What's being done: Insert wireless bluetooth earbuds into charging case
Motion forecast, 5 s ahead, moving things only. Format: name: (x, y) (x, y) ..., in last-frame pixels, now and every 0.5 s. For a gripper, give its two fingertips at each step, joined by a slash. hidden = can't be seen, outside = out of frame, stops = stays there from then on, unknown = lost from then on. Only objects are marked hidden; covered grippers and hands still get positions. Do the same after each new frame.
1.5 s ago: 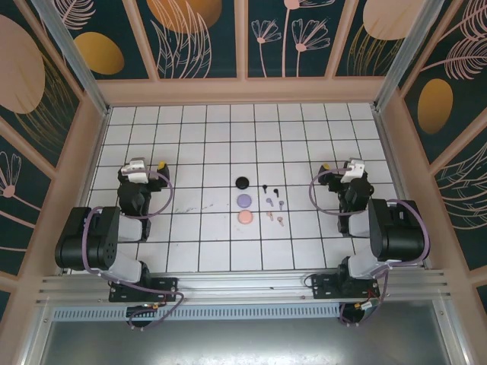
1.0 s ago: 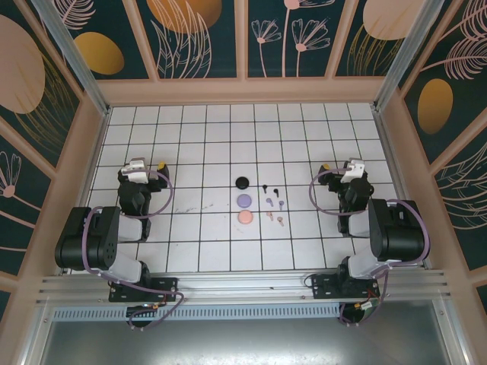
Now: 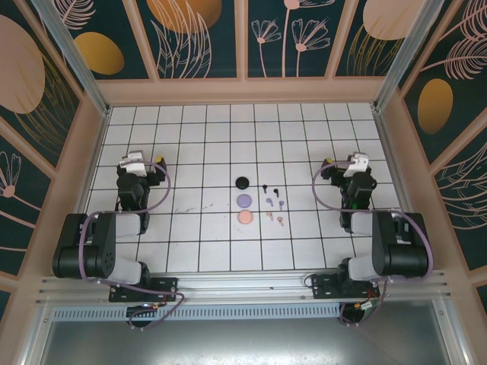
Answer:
pink round charging case: (245, 217) (245, 217) (245, 217) (245, 217) (245, 217) (245, 217) hidden hidden hidden (237, 226) (237, 226)
robot's left gripper: (132, 159)/(158, 156) (128, 143)/(154, 138) (144, 152)/(162, 141) (171, 176)/(185, 162) (173, 179)/(187, 165) (172, 177)/(187, 163) (172, 177)/(187, 163) (171, 176)/(187, 162) (171, 173)/(187, 159) (172, 173)/(187, 158) (175, 171)/(190, 156)
robot's right gripper: (331, 160)/(357, 162) (334, 143)/(357, 153) (284, 167)/(306, 169) (256, 201)/(278, 200) (237, 210)/(260, 209) (236, 214)/(257, 213) (236, 218)/(250, 215) (229, 228)/(242, 221) (220, 220)/(242, 214) (223, 217)/(245, 222) (226, 223)/(246, 230)

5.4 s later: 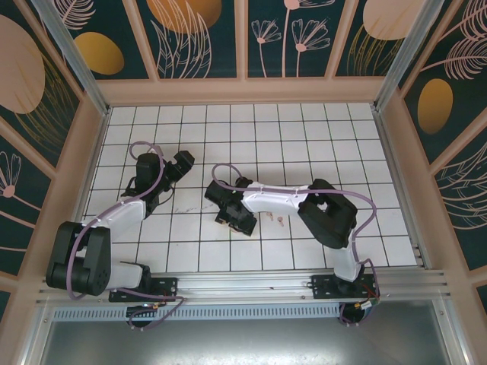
pink round charging case: (237, 226) (237, 226) (237, 226) (238, 224) (243, 182) (237, 166) (232, 163) (232, 162) (233, 161) stops
robot's left gripper: (176, 171)/(190, 156) (177, 172)/(191, 156) (179, 170)/(194, 155) (183, 181)/(197, 167) (178, 184)/(190, 172) (203, 181)/(213, 176) (225, 169)/(231, 168) (229, 168)/(234, 167) (231, 166)/(235, 165) (233, 165)/(235, 165) (236, 165)/(238, 165)
robot's right gripper: (225, 222)/(244, 229) (227, 220)/(243, 226) (230, 222)/(244, 227) (233, 220)/(245, 223) (242, 175)/(252, 181) (233, 160)/(243, 166) (229, 158)/(238, 165) (228, 158)/(237, 164) (228, 158)/(237, 164) (228, 156)/(239, 165) (249, 143)/(266, 155)

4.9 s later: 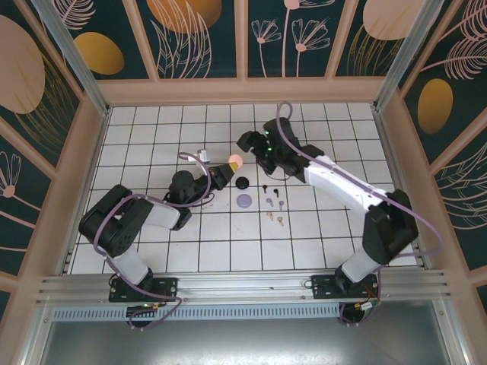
pink round charging case: (235, 161) (242, 165) (249, 168) (251, 168) (252, 166) stops
robot's left gripper: (235, 165)/(236, 165) (245, 165)/(246, 165) (248, 172)/(250, 172) (250, 171)/(251, 171) (249, 169)/(251, 169) stops
robot's right gripper: (241, 144)/(257, 158) (262, 163)/(278, 162) (256, 170)/(269, 165) (254, 169)/(265, 165) (266, 163)/(276, 162) (256, 164)/(265, 161) (255, 164)/(264, 162) (259, 166)/(268, 164) (265, 170)/(272, 167) (262, 167)/(268, 165) (259, 167)/(265, 165)

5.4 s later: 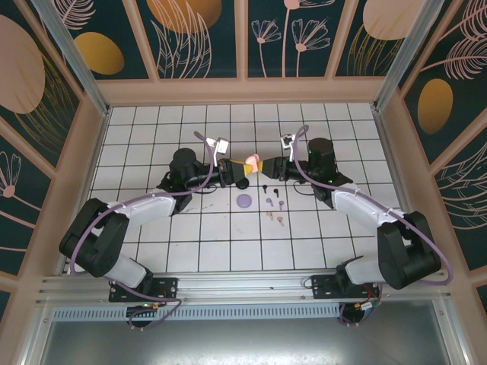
pink round charging case: (253, 163) (253, 163) (257, 157) (262, 147) (256, 155) (252, 156) (251, 155) (251, 155) (241, 147) (226, 143) (211, 144)
robot's left gripper: (251, 166)/(252, 167) (251, 167)/(252, 167) (243, 156)/(254, 162) (234, 137)/(248, 149) (243, 156)/(251, 164) (248, 155)/(254, 162) (250, 157)/(253, 162) (250, 159)/(252, 161) (242, 152)/(243, 154) (226, 149)/(229, 151) (211, 147)/(215, 150)
robot's right gripper: (258, 164)/(263, 163) (258, 165)/(258, 164) (263, 157)/(263, 157) (269, 146)/(269, 146) (261, 156)/(261, 156) (256, 151)/(257, 151) (256, 152)/(256, 152) (255, 153)/(259, 149) (266, 160)/(278, 155) (261, 196)/(273, 194) (262, 208)/(273, 206)

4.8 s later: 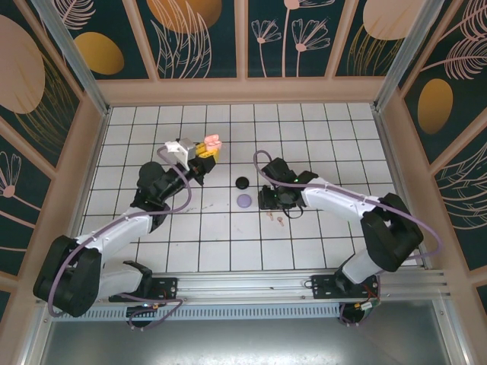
pink round charging case: (212, 144) (209, 144) (212, 146) (214, 147) (215, 147) (216, 148) (219, 151) (224, 151) (227, 146) (229, 143) (230, 143)
pink earbud: (270, 216) (270, 216) hidden hidden hidden hidden hidden hidden (234, 138) (228, 139) (226, 141)
robot's left gripper: (214, 146)/(217, 149) (211, 146)/(215, 150) (214, 148)/(218, 152) (215, 149)/(219, 152) (216, 149)/(219, 153) (217, 150)/(220, 154) (220, 153)/(223, 156) (227, 157)/(230, 162) (227, 148)/(231, 152) (231, 145)/(235, 149) (232, 145)/(235, 149)
robot's right gripper: (263, 203)/(275, 201) (262, 212)/(273, 210) (263, 213)/(273, 211) (263, 214)/(272, 212) (264, 214)/(272, 212) (265, 214)/(268, 213) (257, 190)/(261, 189) (247, 141)/(251, 140) (238, 136)/(242, 133) (228, 135)/(231, 133) (227, 138)/(230, 136)

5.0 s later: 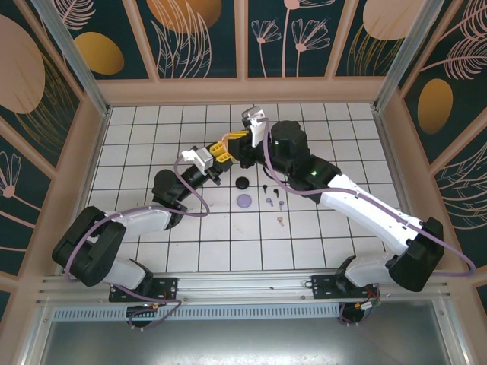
pink round charging case: (230, 143) (231, 144) (232, 144) (231, 145) (230, 150) (230, 153) (231, 156) stops
pink earbud: (226, 141) hidden hidden hidden (228, 154) (228, 156) (229, 159) stops
robot's left gripper: (232, 145)/(235, 149) (233, 146)/(236, 150) (234, 146)/(237, 150) (234, 146)/(238, 150) (232, 152)/(235, 156) (232, 159)/(235, 163) stops
robot's right gripper: (227, 138)/(230, 136) (228, 137)/(231, 135) (228, 142)/(230, 141) (227, 141)/(241, 132) (274, 158)/(289, 158) (282, 208)/(295, 208) (277, 219)/(287, 218) (273, 217)/(282, 216) (275, 220)/(284, 218) (275, 220)/(281, 218) (277, 216)/(281, 215)

